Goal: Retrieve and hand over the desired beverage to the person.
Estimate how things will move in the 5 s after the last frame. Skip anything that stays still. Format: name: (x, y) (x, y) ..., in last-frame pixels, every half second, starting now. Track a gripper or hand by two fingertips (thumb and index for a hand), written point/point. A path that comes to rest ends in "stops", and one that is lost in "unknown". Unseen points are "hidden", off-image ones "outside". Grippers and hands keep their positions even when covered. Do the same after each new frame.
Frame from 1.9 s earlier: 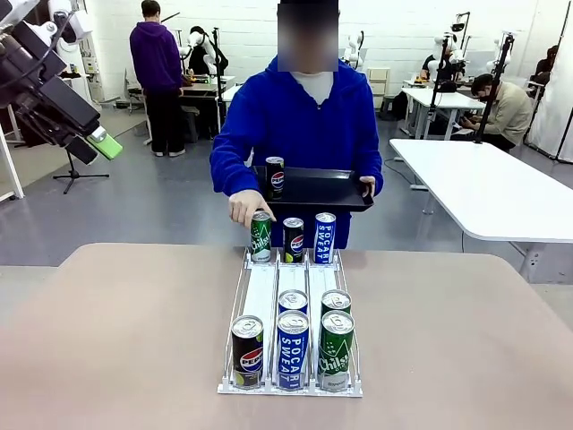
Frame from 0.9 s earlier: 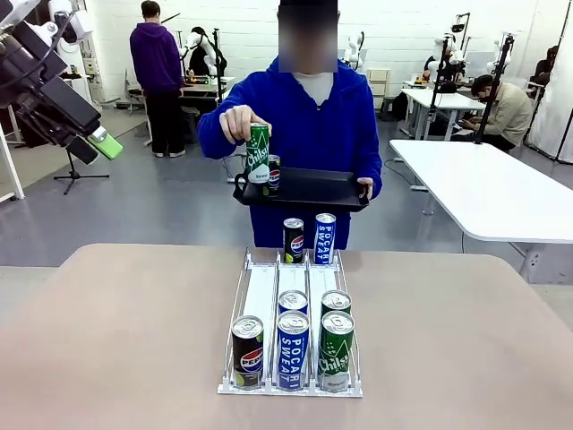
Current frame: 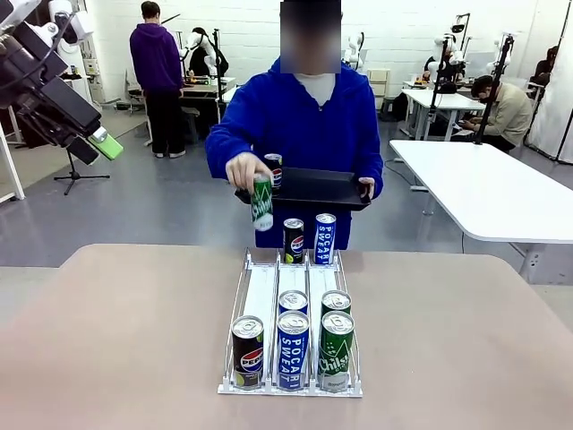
black serving tray: (304, 189) (304, 189) (304, 190) (298, 193) (291, 197) (290, 196) (297, 192) (301, 189) (302, 187) stops
black Pepsi can: (273, 175) (273, 176) (272, 178) (267, 181) (261, 185) (259, 184) (265, 179) (270, 176) (271, 175) stops
green Chilsung cider can: (261, 202) (261, 218) (261, 234) stops
hand on the left: (272, 178)/(252, 192) (250, 176)/(240, 195) (228, 173)/(229, 199) (225, 178)/(225, 199) (227, 184)/(224, 199) (229, 186)/(224, 197) (235, 181)/(229, 193) (239, 176)/(234, 189) (240, 174)/(235, 187) (242, 173)/(237, 186) (244, 171)/(239, 184)
hand on the right: (359, 180)/(364, 196) (359, 181)/(364, 197) (358, 182)/(364, 197) (353, 185)/(358, 200) (347, 189)/(352, 204) (346, 188)/(351, 203) (353, 182)/(357, 197) (356, 180)/(362, 196) outside outside outside
robot's right gripper: outside outside outside (555, 194)/(526, 182) (443, 260)/(391, 247) (433, 268)/(379, 253) (429, 269)/(375, 256) (387, 300)/(331, 299) (371, 315)/(317, 312) (373, 316)/(320, 312) (374, 325)/(321, 320)

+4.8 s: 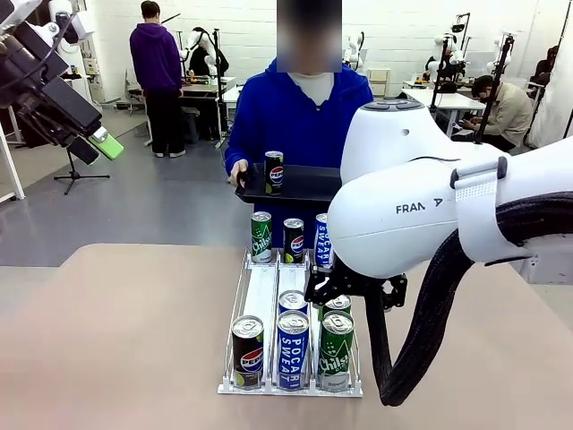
black serving tray: (304, 185) (305, 185) (305, 185) (303, 182) (298, 177) (291, 175) (294, 183) (294, 202) (293, 210) (290, 213) (285, 215)
black Pepsi can: (274, 173) (276, 172) (275, 172) (273, 168) (267, 162) (259, 160) (258, 166) (253, 184) (251, 193) (246, 196) (240, 199)
green Chilsung cider can: (336, 350) (336, 350) (336, 350) (338, 350) (337, 330) (327, 226) (325, 176) (321, 169) stops
green Chilsung cider can: (335, 326) (335, 326) (335, 326) hidden hidden (336, 351) stops
hand on the left: (243, 171)/(238, 185) (246, 171)/(240, 184) (245, 171)/(240, 184) (243, 167)/(238, 181) (238, 163)/(232, 177) (229, 161)/(223, 176) (228, 166)/(222, 181) (221, 180)/(216, 197) (215, 186)/(211, 206) (210, 189)/(206, 211) (203, 193)/(200, 214)
hand on the right: outside outside outside outside outside outside (370, 170)/(371, 191) (374, 179)/(376, 209) (371, 187)/(377, 217) (366, 189)/(373, 219) (361, 190)/(369, 220)
robot's right gripper: (374, 322)/(322, 318) (373, 332)/(321, 327) (361, 343)/(325, 341) (343, 341)/(335, 341) (356, 328)/(323, 326) (353, 210)/(314, 204) (346, 157)/(309, 153) stops

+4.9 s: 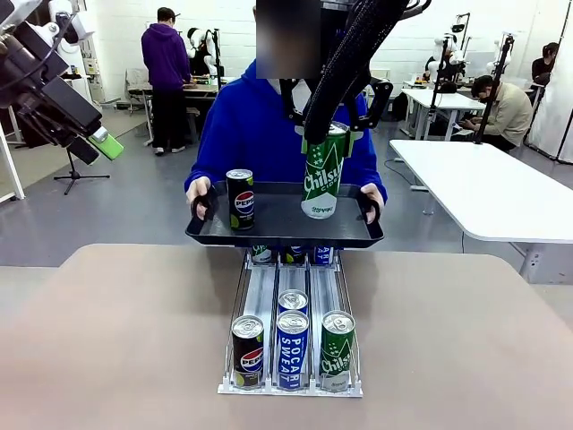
black serving tray: (286, 215) (281, 215) (284, 216) (285, 214) (287, 213) (287, 212) (294, 208) (305, 200) (316, 192) (361, 182) (397, 177)
black Pepsi can: (241, 199) (237, 200) (239, 201) (241, 198) (243, 195) (244, 194) (252, 191) (266, 184) (279, 178) (345, 169) (401, 164)
green Chilsung cider can: (324, 170) (320, 171) (312, 173) (314, 183) (317, 192) (318, 197) (325, 194) (337, 185) (349, 176) (398, 164) (431, 158)
hand on the left: (204, 193)/(201, 214) (199, 195)/(196, 216) (201, 196)/(198, 216) (202, 194)/(200, 213) (203, 191)/(202, 211) (203, 191)/(202, 211) (210, 188)/(209, 207) (220, 183)/(221, 202) (231, 177)/(233, 197) (301, 177)/(305, 194) (372, 184)/(374, 194)
hand on the right: (362, 190)/(370, 220) (357, 189)/(366, 219) (361, 193)/(369, 221) (365, 192)/(371, 220) (369, 191)/(373, 219) (369, 192)/(372, 219) (369, 187)/(374, 211) (370, 177)/(378, 200) (370, 167)/(382, 188) outside outside
robot's right gripper: (344, 156)/(307, 152) (338, 158)/(304, 153) (328, 161)/(297, 157) (324, 168)/(296, 164) (332, 180)/(305, 177) (334, 188)/(304, 185) (339, 184)/(299, 181) (339, 181)/(296, 177) (343, 136)/(290, 132) (432, 177)/(372, 185) (432, 178)/(373, 186)

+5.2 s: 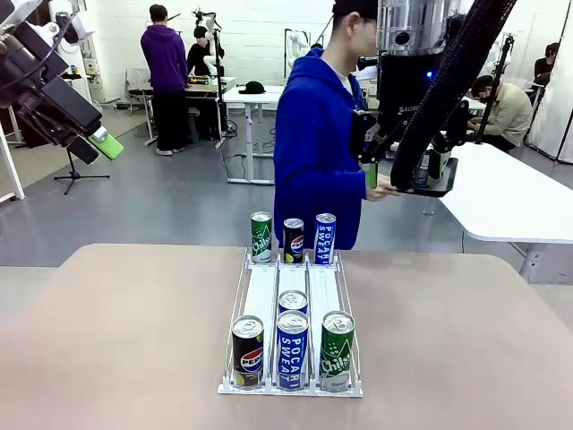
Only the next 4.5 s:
black serving tray: (407, 176) (446, 185) (475, 195) (491, 200) (498, 202) stops
black Pepsi can: (418, 164) (459, 176) (488, 189) (510, 196) (518, 197) stops
green Chilsung cider can: (438, 157) (456, 164) (476, 172) (496, 177) (504, 179) stops
hand on the left: (396, 188)/(397, 194) (449, 199)/(444, 207) (487, 211)/(482, 221) (511, 217)/(506, 226) (518, 217)/(514, 226) stops
hand on the right: outside (428, 167)/(424, 173) (438, 170)/(434, 176) (456, 175)/(450, 180) (463, 176)/(458, 182) stops
robot's right gripper: (432, 178)/(372, 186) (432, 178)/(373, 186) (434, 174)/(374, 181) (490, 133)/(444, 120) outside/(567, 159) outside outside stops

